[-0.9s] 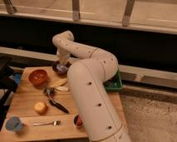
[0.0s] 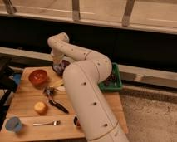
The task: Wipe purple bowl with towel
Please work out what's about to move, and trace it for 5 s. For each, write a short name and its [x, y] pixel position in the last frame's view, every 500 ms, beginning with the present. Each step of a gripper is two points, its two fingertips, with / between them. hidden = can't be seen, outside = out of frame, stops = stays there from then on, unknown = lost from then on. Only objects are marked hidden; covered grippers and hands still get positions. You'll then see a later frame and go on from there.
robot's right gripper: [58, 62]/[59, 63] [62, 66]/[63, 66] [65, 63]/[66, 63] [54, 63]/[55, 63] [57, 67]/[58, 67] [63, 66]/[64, 66] [52, 64]/[53, 64] [50, 65]/[51, 65] [61, 67]/[62, 67] [63, 65]/[64, 65] [54, 64]/[55, 64]

